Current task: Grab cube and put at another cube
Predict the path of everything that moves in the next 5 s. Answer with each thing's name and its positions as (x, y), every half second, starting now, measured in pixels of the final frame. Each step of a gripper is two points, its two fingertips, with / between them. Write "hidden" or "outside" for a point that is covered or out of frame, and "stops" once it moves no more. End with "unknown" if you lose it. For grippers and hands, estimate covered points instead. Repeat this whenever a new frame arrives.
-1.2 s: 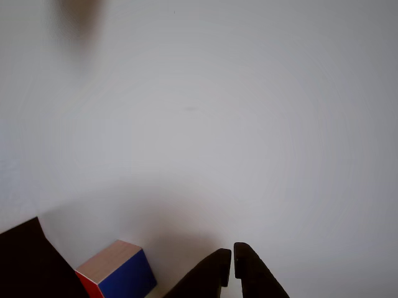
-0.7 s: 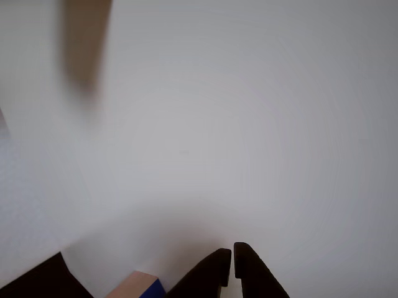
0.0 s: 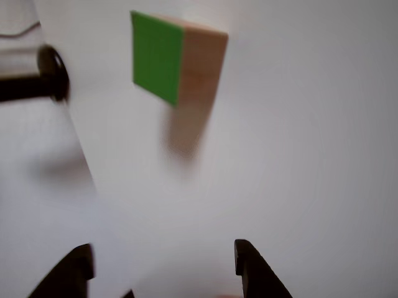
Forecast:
green-topped wooden cube: (180, 58) (169, 135) (148, 183) (141, 217) (144, 243) (159, 254) (165, 258) stops
black robot gripper: (87, 245)/(240, 240) (41, 256)/(240, 240) (19, 263)/(240, 239) (15, 264)/(240, 240) (24, 262)/(240, 240) (57, 255)/(240, 240) (70, 251)/(240, 240) stops

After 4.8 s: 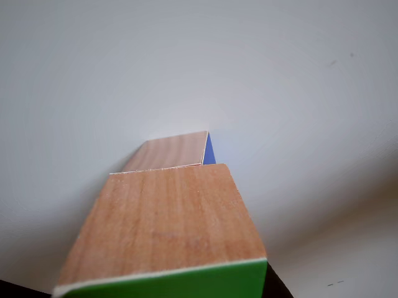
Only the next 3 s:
green-topped wooden cube: (165, 257) (165, 257) (165, 256) (148, 241) (197, 203) (198, 244) (123, 293)
black robot gripper: (70, 251)/(240, 240) (70, 251)/(240, 240) (68, 251)/(240, 240) (41, 257)/(240, 239) (19, 263)/(240, 240) (128, 253)/(240, 242) (218, 248)/(239, 243)

